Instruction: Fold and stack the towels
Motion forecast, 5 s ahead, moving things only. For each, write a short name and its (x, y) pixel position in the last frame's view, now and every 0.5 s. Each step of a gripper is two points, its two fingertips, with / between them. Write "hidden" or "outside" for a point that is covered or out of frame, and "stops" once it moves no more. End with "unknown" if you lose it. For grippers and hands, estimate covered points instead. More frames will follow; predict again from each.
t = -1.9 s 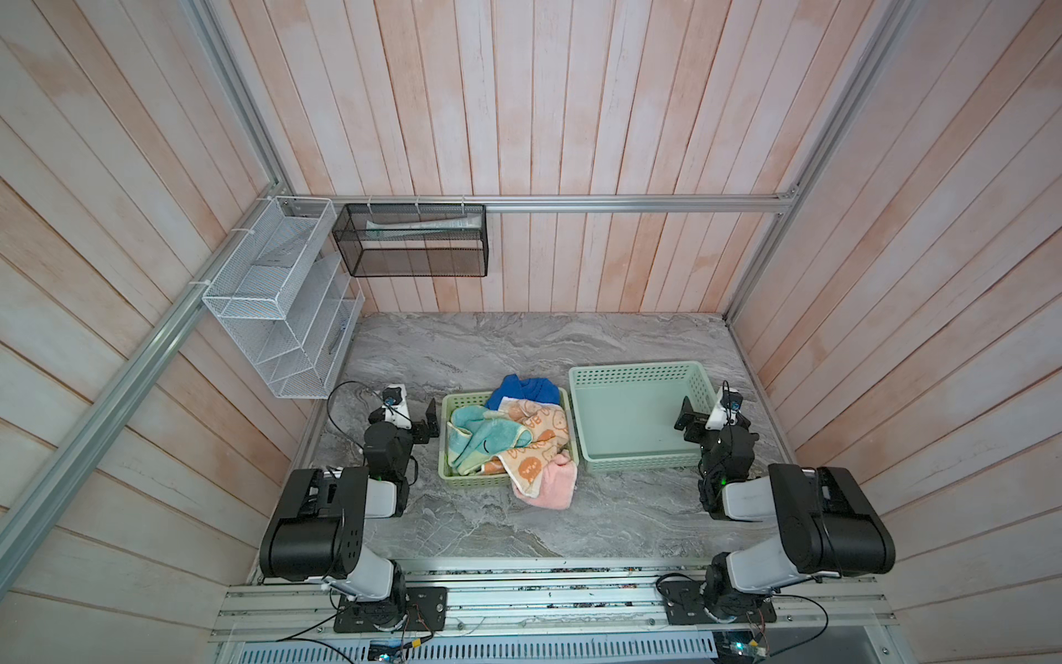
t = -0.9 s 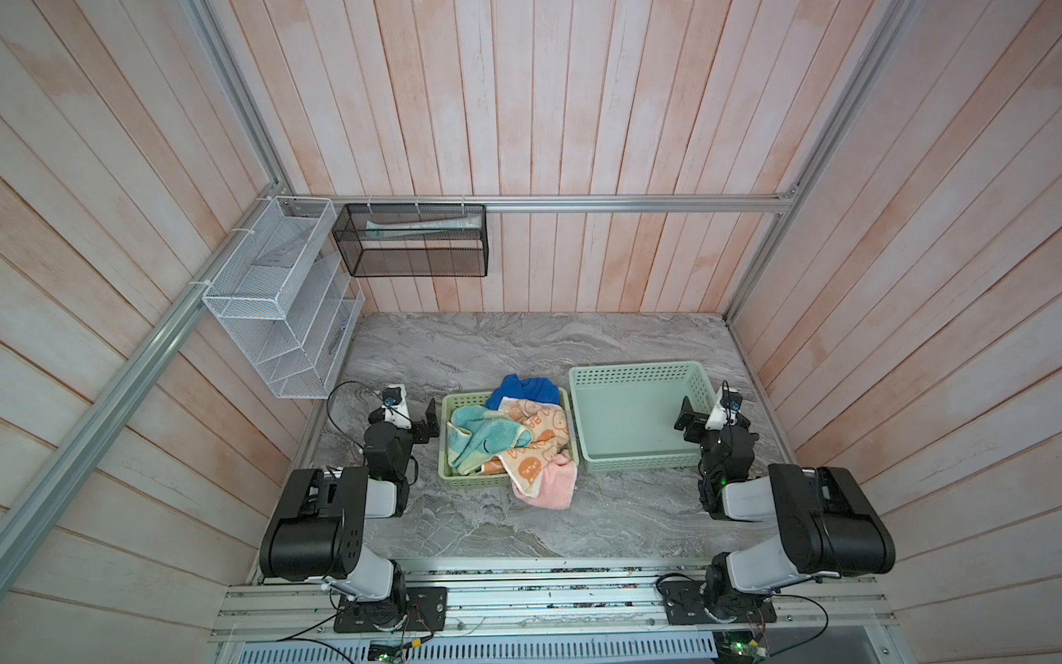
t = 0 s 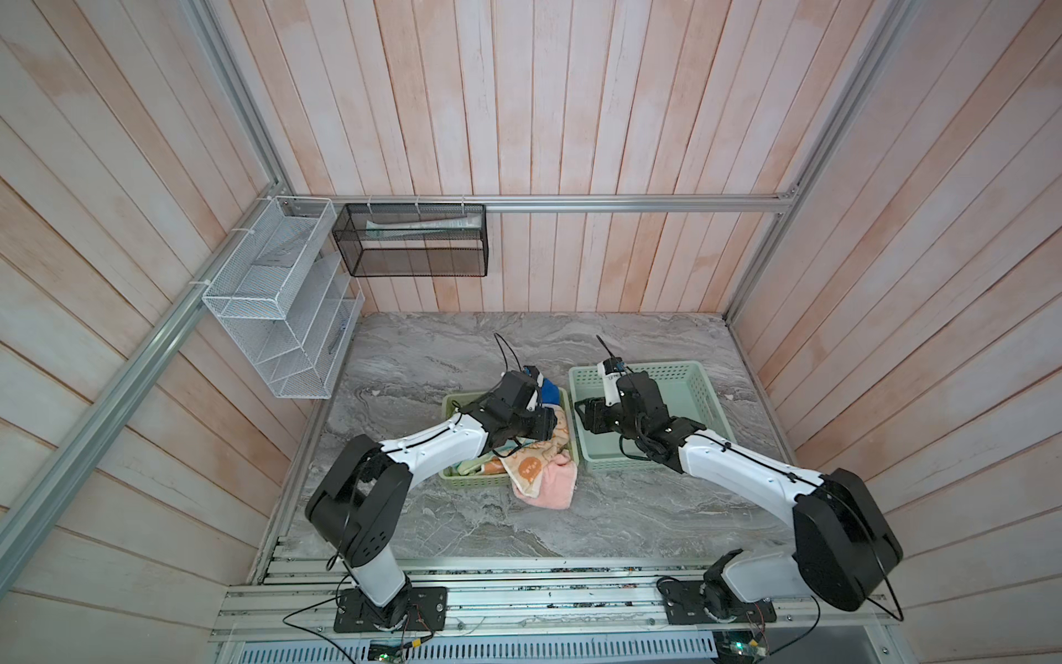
pink towel: (546, 475) (512, 467) (486, 461) (472, 461) (460, 460) (457, 460) (452, 459) (439, 413) (439, 356) (479, 359) (528, 415)
yellow-green basket: (508, 435) (461, 444) (428, 451) (414, 457) (400, 461) (395, 461) stops
mint green basket: (647, 415) (650, 404) (656, 373) (649, 343) (642, 335) stops
blue towel: (524, 395) (468, 400) (426, 405) (405, 410) (387, 412) (383, 413) (382, 413) (393, 420) (409, 429) stops
orange patterned towel: (529, 442) (488, 448) (459, 451) (442, 453) (428, 455) (426, 456) (425, 456) (407, 458) (387, 459) stops
teal towel: (483, 438) (439, 457) (408, 470) (397, 471) (386, 473) (382, 475) (379, 476) (370, 477) (362, 478) hidden hidden
robot's left gripper: (532, 418)/(555, 421) (468, 434)/(491, 430) (445, 436)/(469, 431) (421, 431)/(445, 433) (397, 410)/(428, 420) (423, 442)/(456, 438) (411, 431)/(439, 417) (398, 420)/(424, 404) (366, 369)/(400, 354) (391, 356)/(421, 347) (479, 394)/(504, 392)
robot's right gripper: (576, 406)/(595, 403) (569, 414)/(584, 411) (591, 384)/(595, 383) (569, 327)/(585, 325) (558, 346)/(577, 342) (507, 433)/(523, 427) (470, 467)/(477, 463) (441, 408)/(441, 408) (422, 279)/(422, 278) (467, 246)/(467, 246) (562, 367)/(562, 367)

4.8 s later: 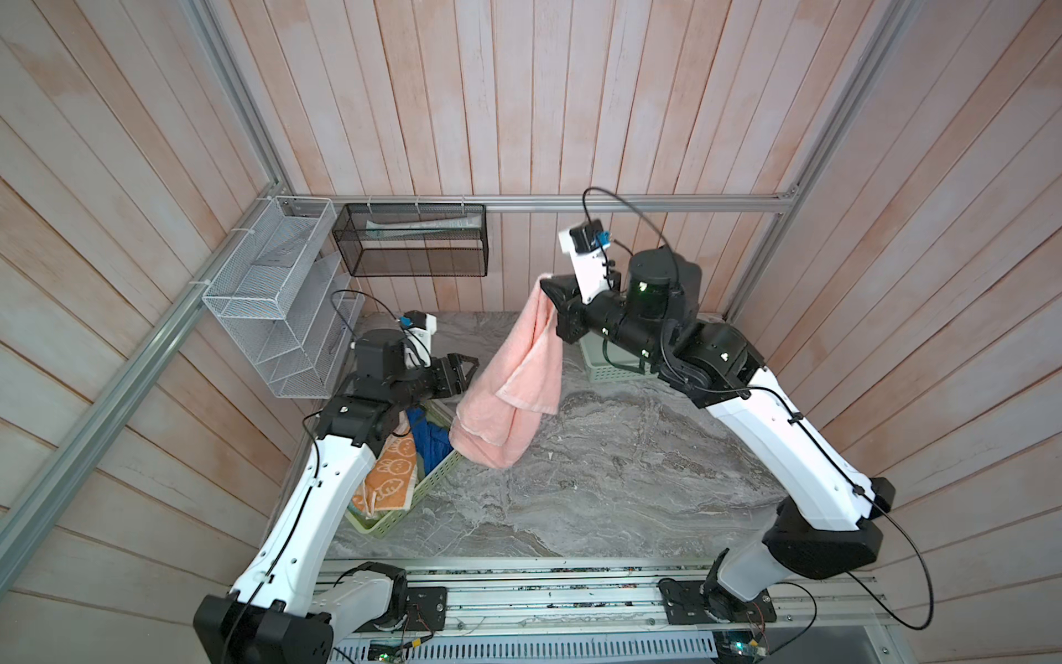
pink towel: (511, 385) (545, 439) (554, 439) (566, 438) (570, 429) (554, 413) (538, 397) (531, 388) (544, 435) (546, 433) (549, 415)
robot's left gripper: (452, 367)/(477, 363) (498, 430)/(524, 430) (507, 447)/(532, 445) (559, 427)/(583, 427) (491, 443)/(520, 440) (512, 453)/(513, 452) (529, 354)/(529, 354) (547, 309)/(548, 309) (542, 410)/(542, 410) (541, 404)/(541, 404) (540, 373)/(540, 373)
robot's right gripper: (537, 294)/(537, 294) (618, 417)/(630, 416) (594, 448)/(612, 446) (588, 451)/(605, 448) (562, 478)/(578, 472) (567, 472)/(584, 467) (552, 452)/(572, 439) (537, 420)/(558, 406) (584, 451)/(605, 447) (578, 468)/(601, 464) (578, 427)/(578, 427)

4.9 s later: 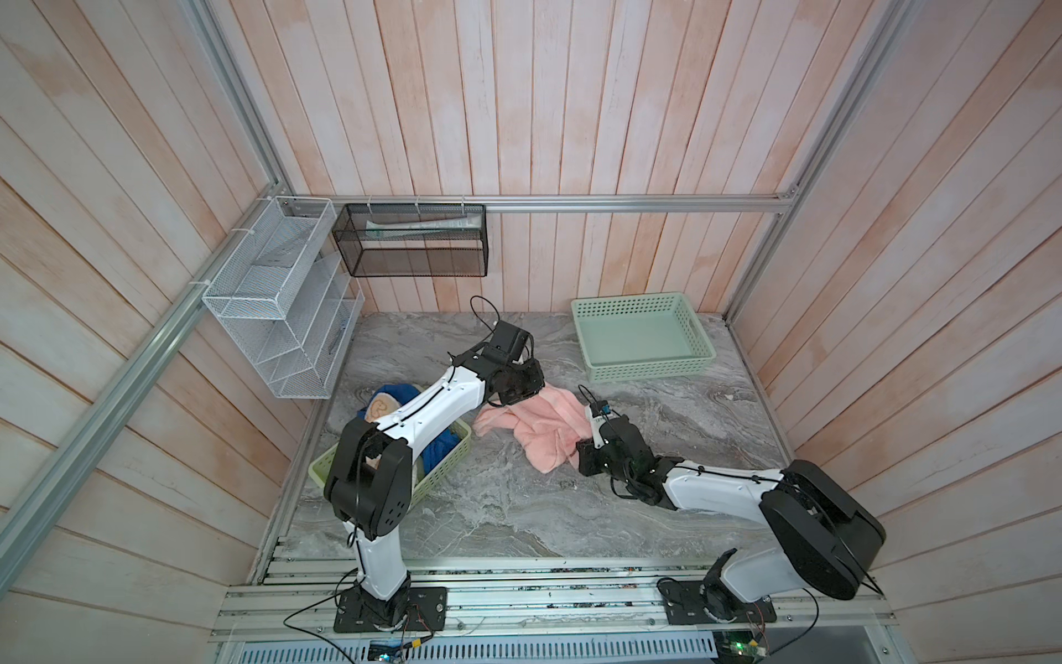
pink towel: (543, 425) (573, 374) (586, 345) (564, 387) (548, 447) (549, 447) (550, 448) (549, 457) (546, 464) stops
robot's left gripper: (540, 387)/(541, 386) (520, 303)/(521, 303) (516, 239)/(517, 239) (498, 217)/(499, 217) (485, 316)/(485, 316) (487, 327)/(494, 325) (486, 355)/(502, 352) (514, 459)/(529, 460) (498, 476)/(516, 476) (492, 368)/(512, 364) (480, 354)/(497, 347)
robot's right gripper: (577, 444)/(577, 444) (638, 338)/(639, 338) (679, 269)/(680, 268) (623, 243)/(624, 243) (554, 340)/(554, 340) (565, 333)/(574, 328) (550, 353)/(564, 346) (573, 461)/(585, 456) (566, 474)/(580, 469) (574, 379)/(591, 380) (580, 377)/(598, 378)

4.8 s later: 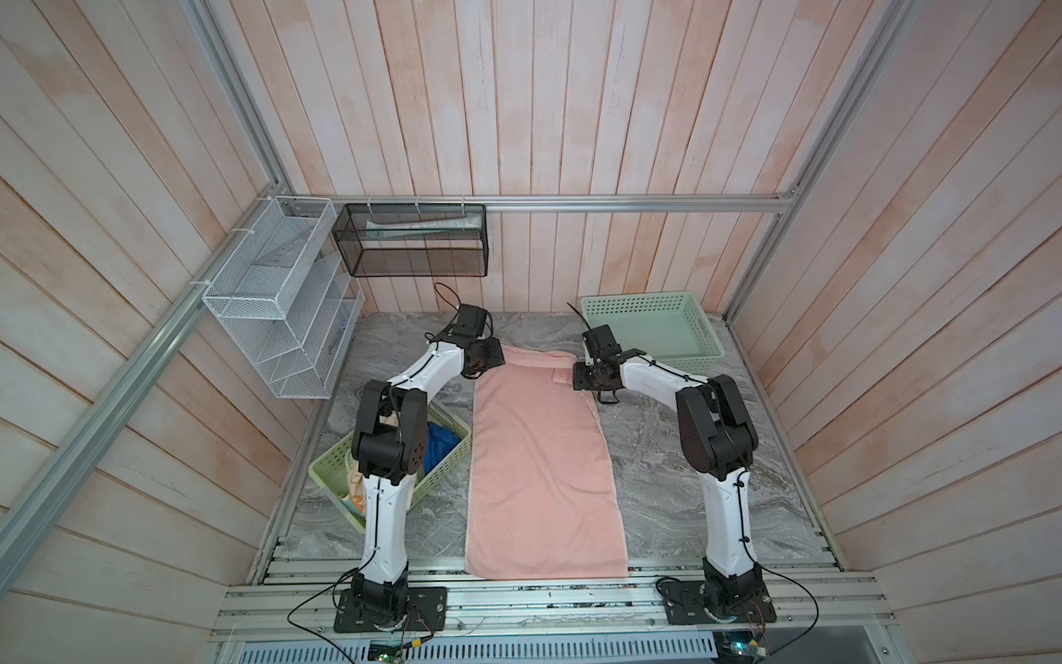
pink towel: (543, 471) (543, 471) (543, 471) (541, 462) (541, 443) (538, 423) (534, 407) (536, 439) (539, 448) (536, 443) (533, 438)
yellow-green basket: (392, 461) (392, 461) (392, 461) (392, 461) (392, 461) (392, 461) (392, 461) (391, 461) (384, 458) (371, 457) (367, 456)
blue towel: (413, 430) (413, 430) (413, 430) (413, 430) (413, 430) (413, 430) (413, 430) (413, 430) (399, 427) (382, 427) (377, 427)
robot's left gripper: (483, 362)/(502, 356) (483, 352)/(499, 345) (488, 353)/(492, 351) (477, 327)/(478, 327) (467, 298)/(467, 297) (462, 266)/(462, 266) (463, 299)/(463, 299) (499, 413)/(499, 413) (486, 433)/(486, 433) (468, 404)/(468, 404) (467, 406)/(467, 406)
robot's right gripper: (574, 378)/(591, 378) (578, 373)/(592, 373) (580, 369)/(581, 369) (579, 349)/(580, 349) (585, 289)/(585, 289) (592, 275)/(593, 275) (585, 298)/(586, 297) (573, 412)/(573, 412) (578, 436)/(578, 435) (569, 410)/(569, 410) (589, 398)/(589, 398)

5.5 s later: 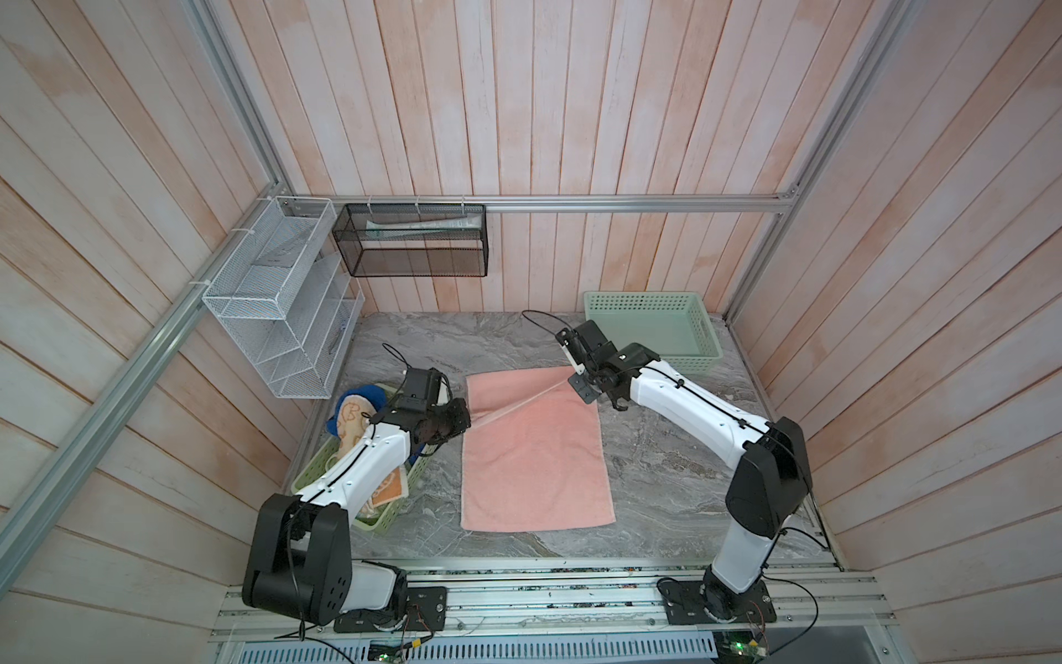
pink towel: (534, 452) (534, 453) (534, 457) (535, 459) (534, 457) (531, 452) (528, 440) (528, 439) (528, 437) (527, 428) (526, 425)
robot's left gripper: (468, 420)/(468, 420) (458, 414)/(459, 414) (461, 459)/(461, 459) (466, 467)/(466, 467) (468, 469)/(468, 469) (465, 461)/(465, 461) (462, 425)/(463, 425) (460, 391)/(460, 391) (465, 471)/(465, 471) (465, 463)/(465, 463) (457, 429)/(457, 429)
robot's right gripper: (590, 377)/(590, 377) (595, 398)/(595, 398) (587, 458)/(598, 450) (598, 468)/(608, 469) (593, 460)/(600, 461) (588, 451)/(588, 451) (588, 419)/(589, 419) (605, 367)/(605, 367) (609, 473)/(609, 473) (588, 427)/(588, 427) (602, 414)/(602, 414)

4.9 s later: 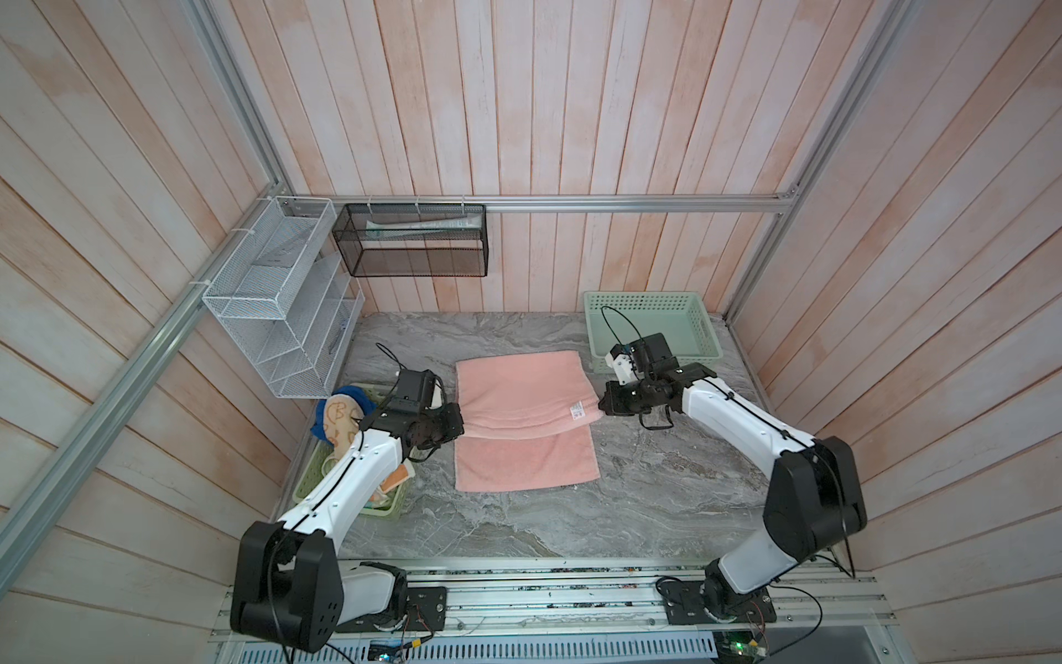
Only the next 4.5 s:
pink towel: (526, 422) (526, 438) (526, 432) (528, 438) (528, 443) (528, 443) (532, 449) (544, 462) stops
robot's left gripper: (460, 426)/(460, 426) (459, 476)/(459, 476) (459, 446)/(459, 446) (461, 489)/(461, 489) (452, 496)/(459, 491) (460, 481)/(469, 478) (468, 482)/(478, 479) (481, 522)/(491, 519) (479, 418)/(497, 411) (474, 405)/(487, 398)
robot's right gripper: (599, 406)/(599, 406) (598, 467)/(598, 467) (594, 430)/(595, 430) (606, 486)/(606, 486) (601, 479)/(608, 480) (576, 458)/(585, 457) (568, 488)/(575, 486) (591, 513)/(602, 512) (605, 420)/(619, 421) (602, 406)/(617, 409)

